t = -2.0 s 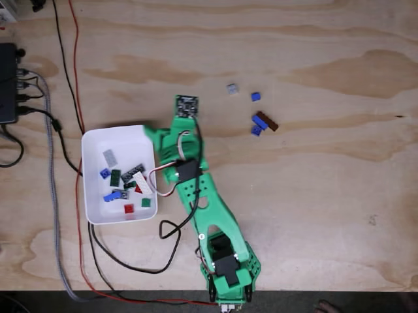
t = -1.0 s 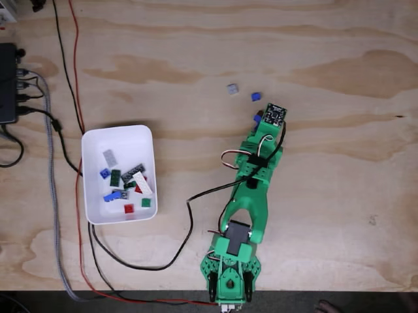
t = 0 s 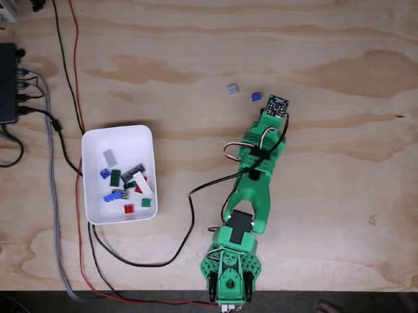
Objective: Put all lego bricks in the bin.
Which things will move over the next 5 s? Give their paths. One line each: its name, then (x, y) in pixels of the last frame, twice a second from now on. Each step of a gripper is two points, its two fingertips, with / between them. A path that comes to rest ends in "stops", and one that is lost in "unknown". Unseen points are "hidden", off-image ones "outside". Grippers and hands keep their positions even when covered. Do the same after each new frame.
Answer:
small blue square brick: hidden hidden hidden (118, 179) (118, 178) (118, 178) (114, 180) (110, 182) stops
long blue brick: hidden (267, 118) hidden hidden hidden hidden hidden hidden (135, 195) stops
long brown brick: (272, 113) (272, 113) hidden hidden hidden hidden hidden hidden (129, 192) stops
gripper: (272, 127)/(269, 125) (177, 143)/(173, 142) (140, 167)/(117, 162) (254, 133)/(244, 109) (267, 127)/(265, 108) (274, 133)/(274, 127) (165, 152)/(160, 148) (146, 159)/(119, 143) (262, 123)/(246, 104) (267, 106)/(256, 91) (263, 107)/(261, 105)

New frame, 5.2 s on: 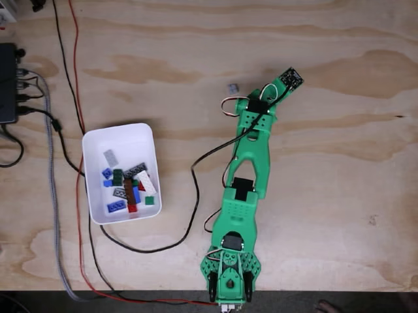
gripper: (261, 113)/(261, 113) (261, 106)/(251, 96) (274, 114)/(266, 103) (276, 109)/(270, 102) (266, 125)/(265, 124) (140, 157)/(137, 156) (178, 141)/(154, 131) (248, 126)/(228, 120) (255, 103)/(239, 100) (255, 96)/(241, 93) (244, 88)/(231, 87)

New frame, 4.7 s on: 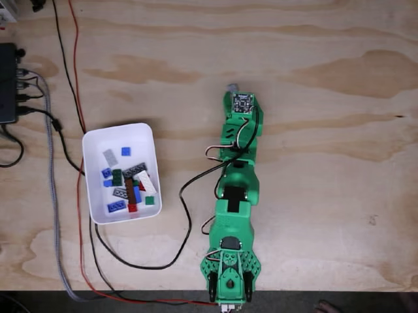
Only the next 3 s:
small gray square brick: (233, 89) (238, 87) hidden hidden (140, 186) stops
gripper: (251, 92)/(236, 90) (244, 85)/(240, 85) (225, 76)/(221, 75) (136, 177)/(132, 177) (218, 134)/(202, 127) (239, 170)/(239, 170) (236, 192)/(230, 191)

